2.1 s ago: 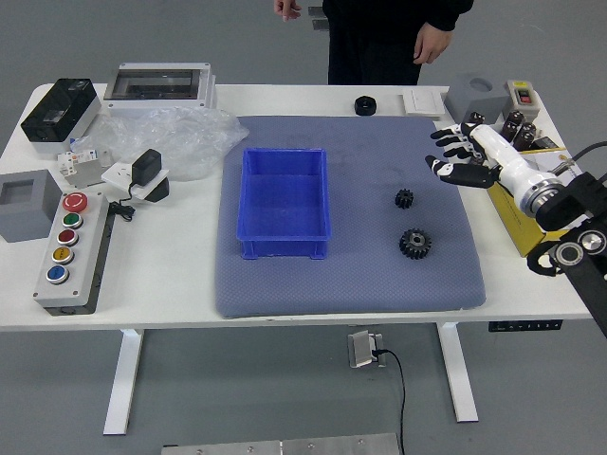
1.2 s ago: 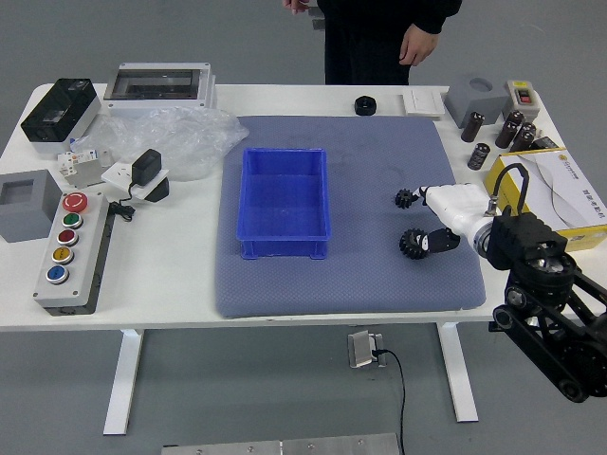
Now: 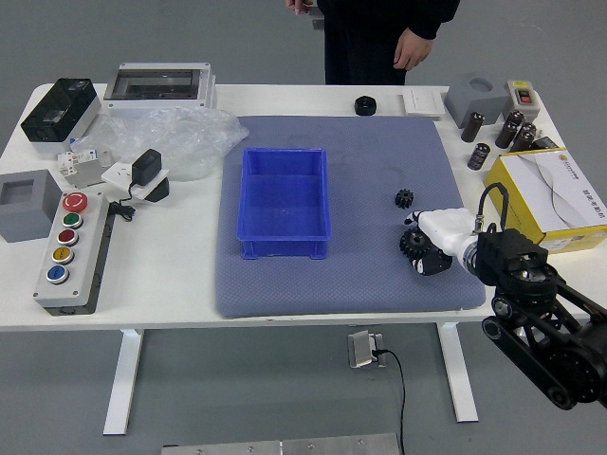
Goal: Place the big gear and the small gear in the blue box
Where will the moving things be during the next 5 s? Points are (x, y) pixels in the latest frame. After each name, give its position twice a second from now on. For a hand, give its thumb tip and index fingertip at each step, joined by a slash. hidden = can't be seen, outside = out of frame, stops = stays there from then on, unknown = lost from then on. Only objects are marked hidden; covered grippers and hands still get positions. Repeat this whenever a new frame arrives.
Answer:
big black gear: (414, 244) (414, 244) (415, 245) (415, 228) (400, 188) (342, 154) (283, 170) (261, 207) (259, 214) stops
white and black robot hand: (415, 264)/(405, 223) (409, 265)/(402, 226) (405, 261)/(405, 232) (405, 242)/(408, 216) (389, 202)/(392, 174) (332, 169)/(334, 139) (280, 175)/(281, 137) (272, 185)/(276, 130) (322, 184)/(327, 139) (377, 194)/(383, 165) (392, 199)/(398, 175)
human hand on the left: (311, 6)/(298, 14) outside outside outside outside outside outside outside (389, 5)/(391, 13) outside outside
human hand on the right: (395, 63)/(396, 68) (307, 10)/(301, 15) outside outside outside outside outside (358, 2)/(358, 10) (367, 11)/(370, 21) (358, 8)/(360, 18) (347, 5)/(352, 15)

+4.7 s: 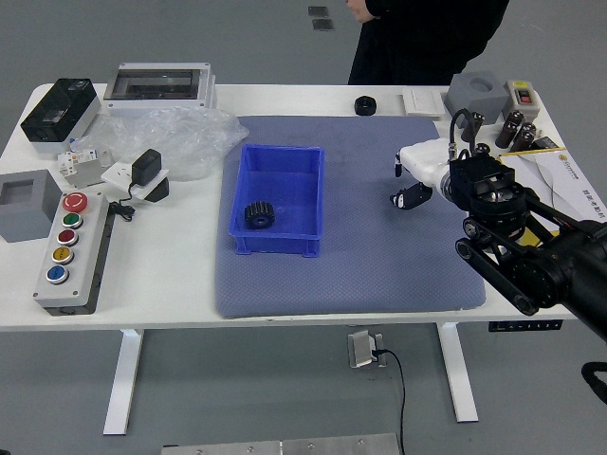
big black gear: (259, 214) (259, 214) (259, 214) (262, 216) (264, 217) (267, 218) stops
small black gear: (404, 198) (404, 198) (404, 198) (404, 198) (404, 199) (405, 199) (405, 199) (404, 195) (405, 189) (405, 155) (324, 152)
blue plastic box: (278, 200) (278, 200) (278, 200) (281, 201) (284, 201) (287, 202) stops
white and black robot hand: (392, 199)/(397, 174) (393, 198)/(398, 176) (396, 198)/(399, 174) (398, 201)/(400, 178) (399, 204)/(400, 182) (401, 208)/(401, 185) (402, 211)/(401, 189) (402, 206)/(402, 186) (403, 198)/(404, 179) (402, 167)/(405, 145) (325, 168)/(323, 141)
human hand on the left: outside outside (384, 8)/(370, 27) (360, 26)/(342, 47) (335, 45)/(314, 68) (311, 64)/(287, 88) (287, 83)/(259, 109) (301, 48)/(280, 67) (339, 14)/(321, 31) (341, 25)/(327, 40) (336, 31)/(326, 45)
human hand on the right: (348, 2)/(351, 11) (346, 7)/(353, 17) (358, 29)/(367, 41) outside outside outside outside outside (454, 70)/(450, 81) (466, 69)/(465, 78) (467, 69)/(467, 78)

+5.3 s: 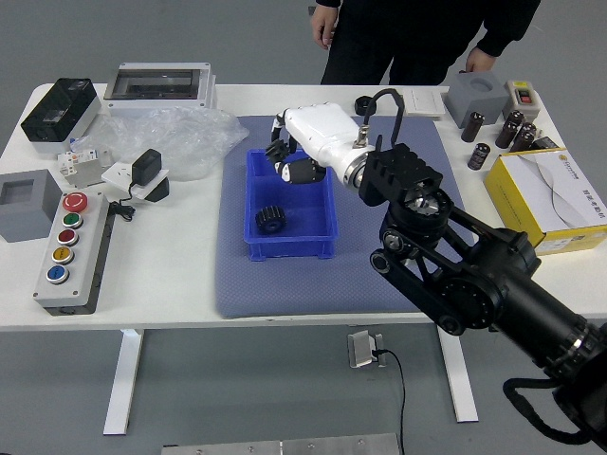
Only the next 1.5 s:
small black gear: (276, 151) (256, 206) stops
white and black robot hand: (279, 169)/(274, 138) (266, 192)/(266, 157) (276, 175)/(283, 124) (342, 121)/(363, 82)
human hand on the left: (333, 34)/(325, 48) (310, 46)/(299, 62) (289, 48)/(276, 60) (282, 96)/(267, 105)
human hand on the right: (468, 69)/(468, 78) (437, 64)/(430, 74) (437, 67)/(429, 78) (437, 62)/(435, 72)

